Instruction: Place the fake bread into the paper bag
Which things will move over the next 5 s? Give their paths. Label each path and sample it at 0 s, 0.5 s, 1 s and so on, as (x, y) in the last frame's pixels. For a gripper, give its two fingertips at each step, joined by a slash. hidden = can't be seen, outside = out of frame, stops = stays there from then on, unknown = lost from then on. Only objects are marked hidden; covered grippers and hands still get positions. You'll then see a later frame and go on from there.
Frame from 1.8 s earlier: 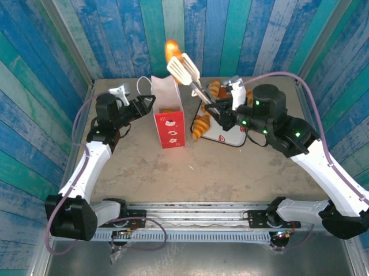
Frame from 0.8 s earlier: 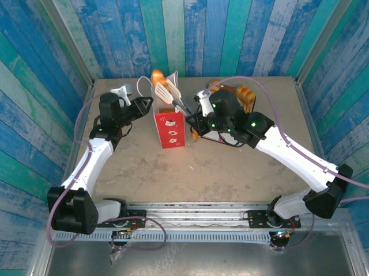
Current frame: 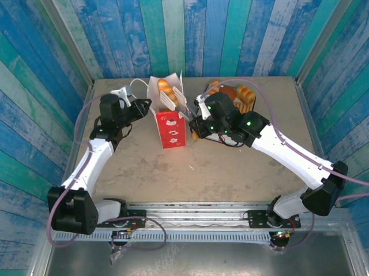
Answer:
large croissant: (201, 126) (201, 126) (201, 126) (201, 126) (201, 126) (201, 126) (201, 126) (201, 126) (201, 126) (202, 122) (208, 102)
white-tipped tongs: (180, 107) (181, 108) (202, 89) (223, 70) (224, 112) (217, 122) (212, 126) (208, 126) (207, 126) (209, 123) (217, 109)
robot's left gripper: (147, 103)/(151, 101) (147, 103)/(151, 101) (146, 104)/(153, 100) (134, 98)/(148, 93) (113, 105)/(132, 100) (108, 110)/(128, 104) (108, 110)/(129, 105) (108, 110)/(128, 105) (106, 110)/(127, 105) (106, 109)/(127, 103) (109, 109)/(127, 101)
robot's right gripper: (190, 124)/(197, 121) (189, 123)/(197, 119) (183, 106)/(190, 102) (224, 91)/(232, 90) (224, 124)/(231, 126) (219, 135)/(225, 137) (213, 138)/(220, 140) (208, 137)/(216, 139) (208, 138)/(214, 139) (211, 136)/(217, 137) (220, 130)/(226, 130)

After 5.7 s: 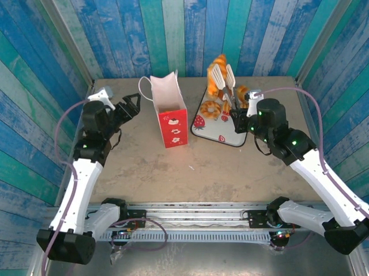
large croissant: (216, 75) (194, 72) (172, 70) (153, 69) (157, 78) (163, 84) (165, 91) (167, 94) (167, 94) (168, 107) (168, 114)
white-tipped tongs: (228, 90) (210, 89) (191, 87) (174, 86) (175, 92) (178, 97) (179, 102) (180, 105) (180, 105) (180, 105) (178, 97)
robot's left gripper: (126, 104)/(139, 95) (144, 105)/(154, 98) (149, 102)/(156, 97) (149, 105)/(156, 100) (148, 105)/(154, 101) stops
robot's right gripper: (231, 111)/(237, 110) (226, 102)/(232, 100) (203, 100)/(208, 97) (186, 108)/(191, 104) (186, 112)/(191, 108) (189, 115)/(194, 111) (191, 120)/(196, 116) (193, 122)/(197, 118) (192, 123)/(198, 118) (191, 123)/(199, 116) (188, 117)/(196, 111)

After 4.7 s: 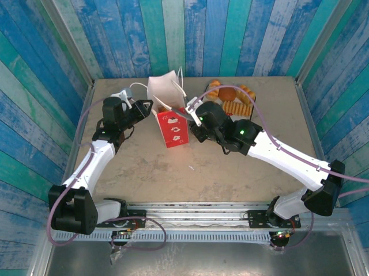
white-tipped tongs: (180, 105) (182, 89) (208, 72) (240, 93) (230, 107) (227, 112) (225, 112) (223, 113) stops
robot's left gripper: (146, 106)/(152, 102) (142, 99)/(152, 93) (114, 102)/(133, 97) (113, 125)/(130, 119) (117, 134)/(131, 126) (117, 133)/(131, 125) (117, 133)/(132, 125) (117, 133)/(132, 125) (117, 133)/(132, 125) (117, 133)/(132, 125) (114, 129)/(130, 121)
robot's right gripper: (191, 122)/(199, 116) (186, 109)/(195, 102) (217, 87)/(228, 83) (239, 110)/(247, 112) (228, 121)/(234, 123) (225, 124)/(231, 126) (224, 125)/(230, 126) (221, 126)/(227, 128) stops

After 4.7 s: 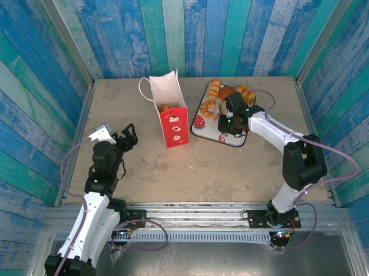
ring-shaped bread: (210, 109) (214, 104) (221, 92) (228, 80) (209, 71) (181, 61) (160, 66) (160, 76) (161, 85) (164, 91) hidden
white-tipped tongs: (221, 113) (226, 111) (236, 104) (246, 97) (232, 87) (202, 76) (176, 80) (175, 88) (175, 95) (178, 99) (179, 100)
robot's left gripper: (117, 133)/(132, 125) (112, 126)/(128, 119) (107, 114)/(125, 106) (109, 107)/(128, 100) (133, 113)/(148, 106) (148, 108)/(162, 102) (149, 105)/(160, 101) (150, 109)/(158, 106) stops
robot's right gripper: (219, 128)/(225, 129) (221, 127)/(225, 128) (233, 122)/(237, 123) (247, 119)/(252, 119) (238, 114)/(243, 112) (212, 101)/(217, 97) (188, 103)/(193, 99) (185, 108)/(189, 104) (189, 112)/(193, 108) (190, 116)/(193, 112) (189, 119)/(194, 113)

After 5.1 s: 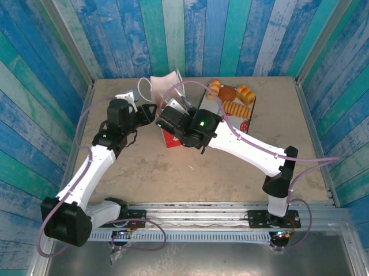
small square loaf: (246, 95) (246, 95) (246, 95) (246, 95) (246, 95) (246, 95) (246, 95) (246, 95) (246, 94) (245, 94) (249, 83)
white-tipped tongs: (179, 101) (179, 99) (182, 85) (212, 76) (245, 87) (250, 95) (251, 97) (250, 97) (249, 97) (248, 97) (254, 90)
robot's left gripper: (148, 109)/(156, 106) (146, 109)/(157, 106) (140, 106)/(155, 102) (128, 106)/(147, 103) (122, 112)/(142, 109) (124, 112)/(143, 109) (125, 113)/(145, 110) (126, 113)/(145, 110) (126, 113)/(146, 110) (128, 114)/(147, 110) (127, 111)/(146, 107)
robot's right gripper: (189, 119)/(194, 113) (189, 118)/(194, 113) (189, 109)/(195, 104) (220, 92)/(228, 89) (252, 103)/(259, 102) (258, 109)/(265, 108) (260, 107)/(267, 106) (260, 107)/(268, 105) (258, 107)/(266, 105) (258, 108)/(262, 106) (262, 104)/(267, 103)

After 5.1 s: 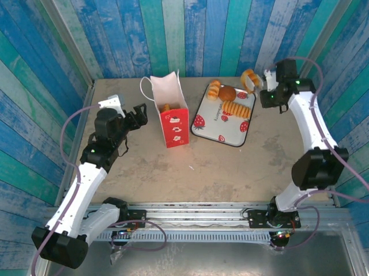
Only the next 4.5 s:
small square loaf: (250, 81) (230, 49) (184, 48) (162, 65) (161, 79) (165, 88) (163, 88) (166, 95) (168, 102) (169, 103)
white-tipped tongs: (255, 88) (243, 71) (202, 70) (180, 84) (176, 93) (179, 101) (176, 100) (177, 101) (180, 90) (185, 73)
robot's left gripper: (126, 111)/(145, 105) (141, 107)/(155, 102) (150, 103)/(161, 97) (151, 102)/(159, 98) (150, 104)/(157, 101) (148, 104)/(154, 101) stops
robot's right gripper: (262, 101)/(268, 100) (247, 92)/(253, 91) (213, 95)/(218, 93) (190, 107)/(196, 104) (186, 113)/(191, 111) (188, 119)/(193, 116) (184, 118)/(190, 115) (184, 117)/(192, 114) (184, 116)/(192, 112) (189, 98)/(198, 94)

